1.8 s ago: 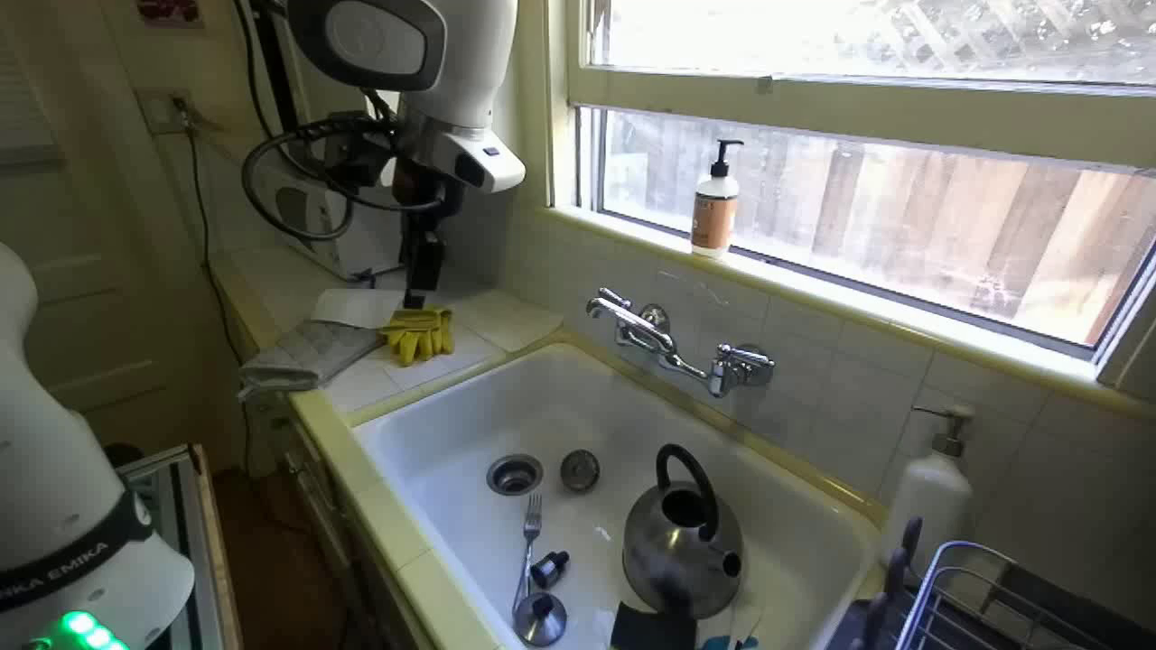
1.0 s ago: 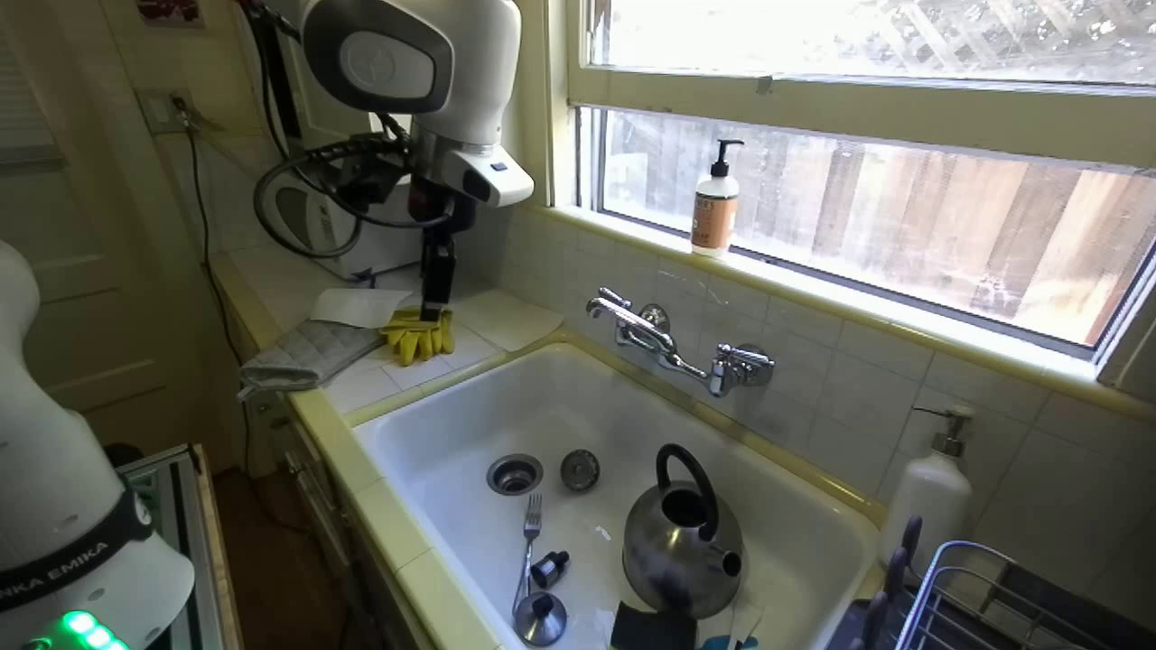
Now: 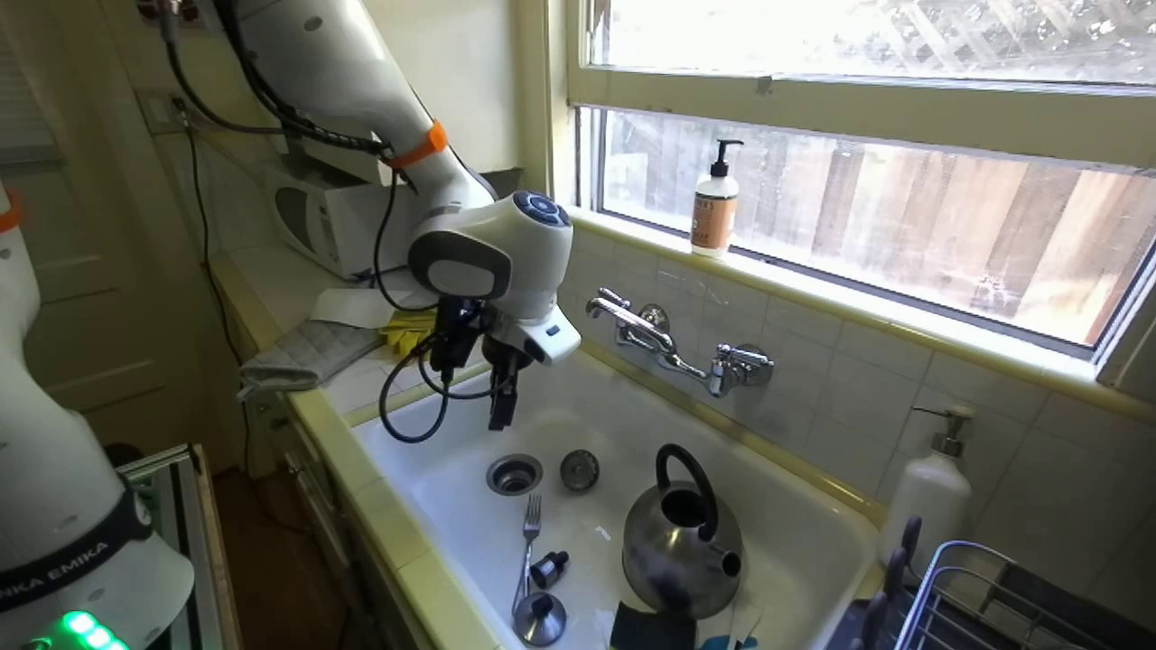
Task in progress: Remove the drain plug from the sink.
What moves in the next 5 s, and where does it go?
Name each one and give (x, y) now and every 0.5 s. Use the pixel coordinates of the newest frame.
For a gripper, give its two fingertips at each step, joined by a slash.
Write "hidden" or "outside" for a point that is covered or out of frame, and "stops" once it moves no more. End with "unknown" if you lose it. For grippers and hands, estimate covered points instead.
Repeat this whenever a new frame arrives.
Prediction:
round metal drain plug: (580, 469) (580, 469) (580, 469) (580, 469) (580, 469) (580, 469) (580, 469) (580, 469) (580, 469) (579, 465) (572, 447)
gripper: (496, 428)/(495, 385) (497, 425)/(496, 382) (525, 422)/(523, 380) (559, 431)/(549, 392) (568, 445)/(556, 407) (571, 443)/(558, 405) (575, 447)/(560, 410) (582, 462)/(564, 426) (583, 460)/(572, 440) (583, 451)/(581, 448) (576, 434)/(573, 430)

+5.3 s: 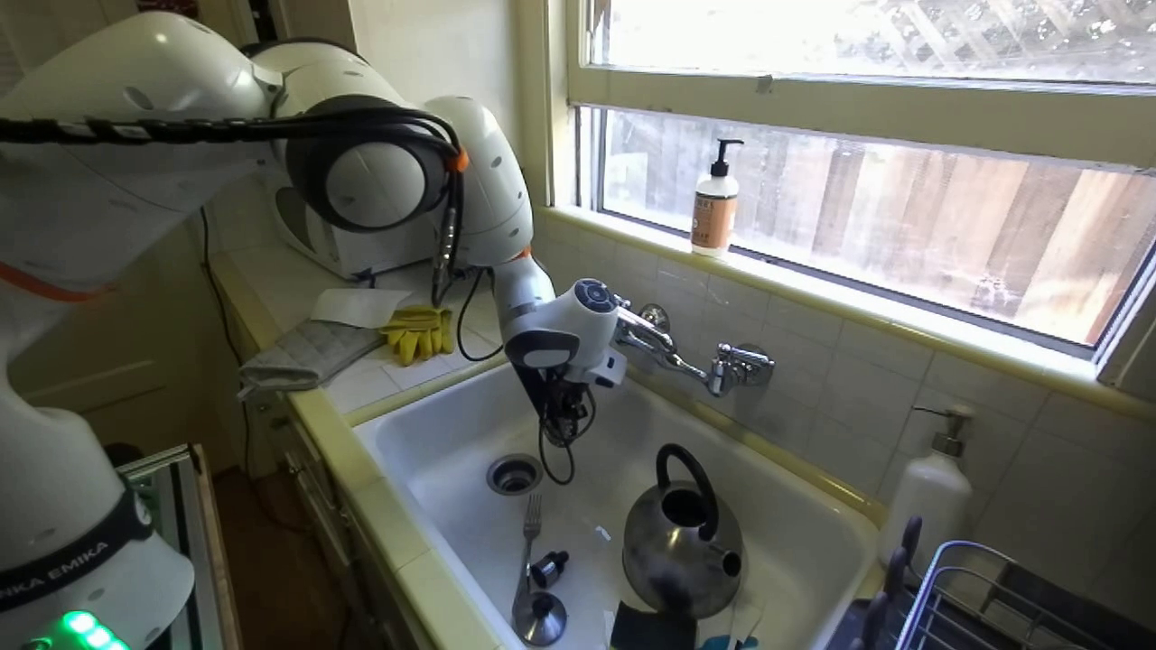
round metal drain plug: (562, 428) (532, 406) (513, 372) (499, 344) (484, 334) (476, 333) stops
gripper: (560, 416)/(558, 413) (533, 394)/(530, 390) (512, 359)/(509, 356) (497, 332)/(493, 329) (478, 324)/(474, 322) (471, 325)/(467, 323) (478, 327)/(465, 321) (492, 323)/(458, 307) (503, 317)/(468, 295) (515, 325)/(485, 299) (511, 337)/(485, 308)

